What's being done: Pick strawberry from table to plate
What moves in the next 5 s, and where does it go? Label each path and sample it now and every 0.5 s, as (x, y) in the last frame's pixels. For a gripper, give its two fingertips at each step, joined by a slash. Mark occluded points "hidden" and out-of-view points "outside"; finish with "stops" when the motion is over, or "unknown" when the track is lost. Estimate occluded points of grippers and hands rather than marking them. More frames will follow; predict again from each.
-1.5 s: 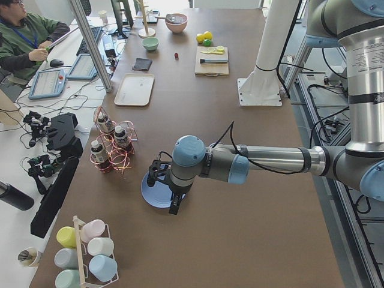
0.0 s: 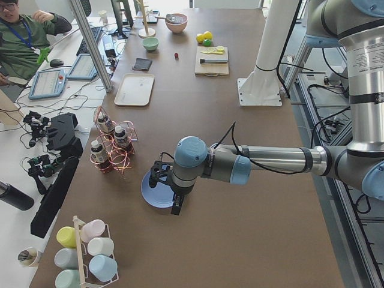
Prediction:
robot's left gripper: (175, 210)/(180, 188) (175, 211)/(180, 189) (175, 211)/(180, 189) (174, 211)/(179, 189) (172, 210)/(177, 188) (170, 218)/(176, 196) (161, 226)/(167, 204) (154, 218)/(159, 197) (153, 212)/(158, 194) (155, 209)/(161, 191) (157, 209)/(163, 192)
robot's right gripper: (191, 4)/(191, 0) (191, 4)/(191, 0) (191, 4)/outside (191, 4)/outside (191, 4)/outside (189, 5)/(189, 1) (184, 8)/(184, 4) (180, 10)/(180, 6) (178, 13)/(178, 8) stops

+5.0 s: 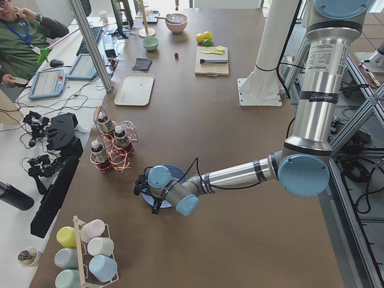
blue plate: (164, 186) (166, 185) (164, 179) (159, 168) (164, 146) (169, 122) (171, 102) (172, 90) (179, 88) (185, 86) (190, 84)
robot's left gripper: (157, 209)/(163, 192) (160, 210)/(164, 198) (162, 207)/(162, 205) (153, 187)/(153, 186) (152, 163)/(152, 162) (167, 139)/(167, 138) (172, 119)/(172, 118) (180, 102)/(180, 102) (194, 96)/(194, 96) stops
robot's right gripper: (177, 12)/(178, 8) (177, 12)/(178, 8) (177, 12)/(178, 8) (177, 12)/(178, 8) (177, 14)/(177, 10) (176, 18)/(176, 13) (173, 30)/(174, 25) (175, 41)/(177, 36) (177, 44)/(178, 39) (178, 47)/(179, 42) (178, 49)/(179, 43)

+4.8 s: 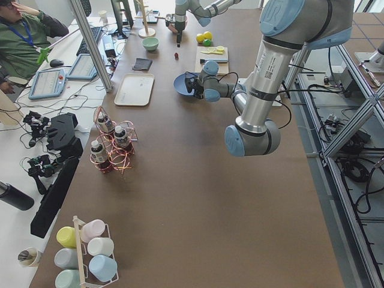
red strawberry: (176, 56) (176, 56) (176, 56) (176, 55) (175, 55) (175, 55) (178, 60) (181, 65) (184, 70) (187, 76) (190, 81)
robot's left gripper: (194, 97)/(194, 96) (194, 99)/(193, 95) (192, 101)/(189, 89) (189, 100)/(185, 87) (188, 100)/(184, 87) (184, 99)/(180, 87) (176, 106)/(174, 93) (172, 120)/(175, 106) (171, 131)/(175, 117) (169, 142)/(172, 127) (165, 149)/(170, 133)
robot's right gripper: (178, 48)/(179, 43) (178, 50)/(179, 44) (175, 54)/(176, 48) (174, 57)/(175, 51) (174, 58)/(175, 53) (173, 57)/(173, 55) (170, 58)/(170, 56) (179, 67)/(179, 65) (188, 75)/(188, 73) (189, 79)/(190, 77) (189, 84)/(189, 82)

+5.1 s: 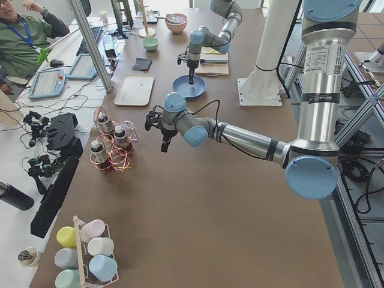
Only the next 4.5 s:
robot's left gripper: (164, 150)/(169, 135) (163, 152)/(168, 137) (163, 153)/(168, 137) (162, 153)/(167, 137) (162, 153)/(167, 138) (158, 161)/(164, 145) (151, 182)/(160, 164) (156, 194)/(164, 175) (160, 200)/(168, 181) (162, 202)/(169, 181)
robot's right gripper: (189, 85)/(190, 82) (190, 86)/(191, 84) (190, 88)/(190, 86) (190, 89)/(190, 86) (188, 88)/(189, 81) (180, 76)/(182, 69) (174, 52)/(174, 45) (177, 25)/(175, 20) (183, 11)/(182, 7) (187, 8)/(186, 3)

